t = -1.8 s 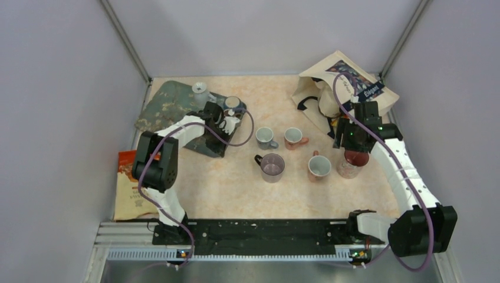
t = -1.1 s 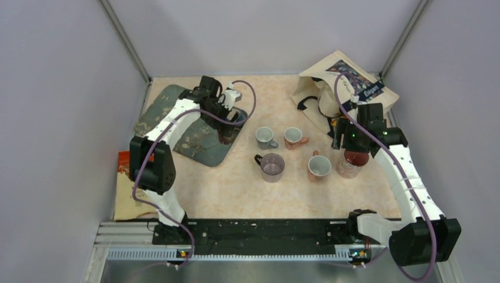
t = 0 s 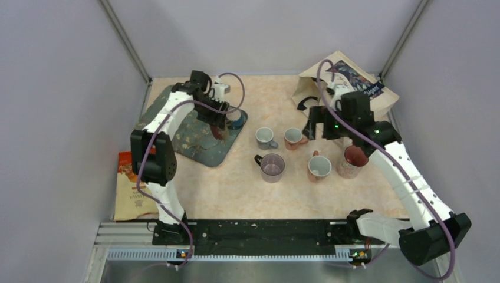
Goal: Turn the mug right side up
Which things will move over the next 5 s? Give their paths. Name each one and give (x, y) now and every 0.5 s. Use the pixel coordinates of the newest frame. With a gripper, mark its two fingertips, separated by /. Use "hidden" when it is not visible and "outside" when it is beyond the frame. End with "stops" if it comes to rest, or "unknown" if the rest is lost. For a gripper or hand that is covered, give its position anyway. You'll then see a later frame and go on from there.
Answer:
brown mug with black interior: (220, 131) (228, 98) (238, 93) (243, 91) hidden hidden hidden hidden (287, 200) stops
dark blue mug: (234, 118) (234, 118) (234, 118) (234, 118) (234, 118) (234, 118) (235, 119) (236, 119) (236, 118) (238, 103) (240, 87)
robot's left gripper: (214, 124)/(224, 128) (218, 95)/(228, 97) (229, 91)/(238, 93) (236, 90)/(242, 91) (210, 84)/(225, 85) (204, 97)/(219, 102) (213, 117)/(221, 124) (218, 123)/(225, 129) (225, 126)/(225, 126) (226, 127)/(228, 128) (234, 105)/(236, 105)
robot's right gripper: (303, 131)/(326, 128) (247, 107)/(257, 105) (244, 91)/(245, 93) (243, 90)/(243, 91) (250, 94)/(250, 94) (269, 171)/(270, 171) (285, 203)/(286, 202) (285, 203)/(285, 202) (277, 208)/(289, 192) (264, 183)/(283, 165) (259, 114)/(274, 114)

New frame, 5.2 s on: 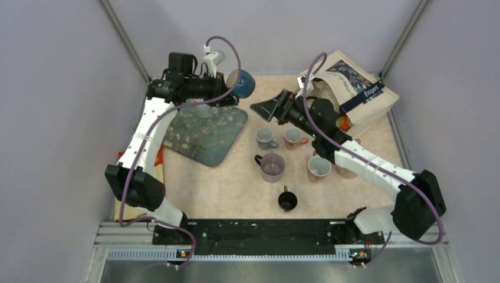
dark blue mug: (241, 84) (254, 87) (267, 91) (291, 128) (296, 155) (297, 160) (298, 158) (298, 158) (300, 155) (304, 153) (300, 159)
robot's left gripper: (236, 102)/(238, 102) (246, 105)/(247, 106) (242, 105)/(252, 113) (214, 105)/(232, 114) (203, 109)/(222, 118) (195, 109)/(215, 117) (193, 110)/(212, 117) (195, 105)/(215, 111) stops
robot's right gripper: (252, 105)/(263, 106) (249, 86)/(252, 85) (255, 88)/(256, 88) (281, 134)/(283, 134) (285, 160)/(287, 160) (285, 163)/(286, 163) (287, 159)/(289, 159) (286, 160)/(287, 159) (290, 155)/(292, 155) (292, 153)/(294, 153) (289, 161)/(290, 161)

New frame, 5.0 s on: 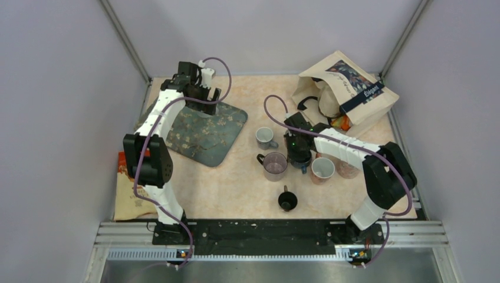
pale grey-blue footed mug: (205, 106) hidden hidden hidden (208, 109) (209, 109) (209, 109) hidden (212, 109) (230, 105) hidden
robot's left gripper: (195, 106)/(214, 113) (202, 100)/(215, 114) (207, 92)/(206, 108) (211, 93)/(208, 109) (214, 94)/(211, 112) (221, 90)/(221, 107) (214, 102)/(214, 109) (209, 107)/(209, 108) (220, 92)/(222, 94) (238, 87)/(239, 88) (244, 86)/(246, 87)
robot's right gripper: (289, 160)/(291, 160) (283, 165)/(290, 164) (282, 156)/(294, 155) (285, 158)/(297, 156) (287, 157)/(299, 156) (286, 152)/(301, 150) (287, 151)/(301, 149) (289, 150)/(304, 148) (269, 132)/(290, 128) (239, 110)/(251, 108) (240, 106)/(240, 106)

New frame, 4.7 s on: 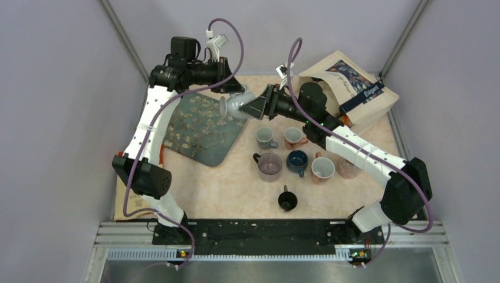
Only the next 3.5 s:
pale grey-blue footed mug: (237, 105) hidden hidden (392, 165) (391, 163) stops
robot's left gripper: (243, 89)/(244, 89) (234, 82)/(249, 88) (198, 97)/(220, 107) (194, 119)/(214, 129) (193, 120)/(213, 130) (190, 119)/(211, 128) (156, 121)/(181, 119) (157, 146)/(180, 140)
robot's right gripper: (239, 108)/(245, 106) (247, 107)/(248, 107) (333, 101)/(334, 101) (404, 148)/(405, 149) (386, 155)/(386, 156) (373, 131)/(394, 143) (337, 116)/(363, 115) (335, 126)/(360, 127)

